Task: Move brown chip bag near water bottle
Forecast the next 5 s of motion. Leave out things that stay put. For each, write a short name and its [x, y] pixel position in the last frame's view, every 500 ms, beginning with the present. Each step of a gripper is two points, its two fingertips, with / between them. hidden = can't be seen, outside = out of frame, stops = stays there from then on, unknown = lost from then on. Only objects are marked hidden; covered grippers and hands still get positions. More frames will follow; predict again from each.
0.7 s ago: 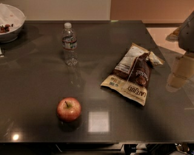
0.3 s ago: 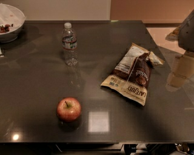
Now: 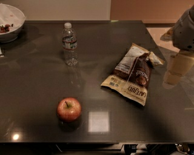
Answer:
brown chip bag: [133, 74] [133, 74] [133, 74] [133, 73] [133, 72] [134, 67] [128, 64] [120, 61] [111, 56] [104, 53] [100, 52]
robot gripper: [166, 87]/[161, 39] [160, 84]/[152, 41] [154, 82]/[143, 44] [147, 80]/[136, 49] [139, 76]/[130, 58] [133, 70]/[127, 59] [127, 65]/[124, 57] [119, 60]/[117, 54] [111, 55]/[109, 49] [104, 53]/[102, 47] [99, 51]/[98, 46]

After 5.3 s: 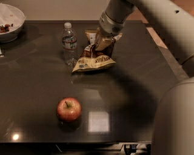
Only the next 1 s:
robot gripper: [96, 50]/[95, 45] [98, 54]/[94, 42] [104, 63]/[90, 31]

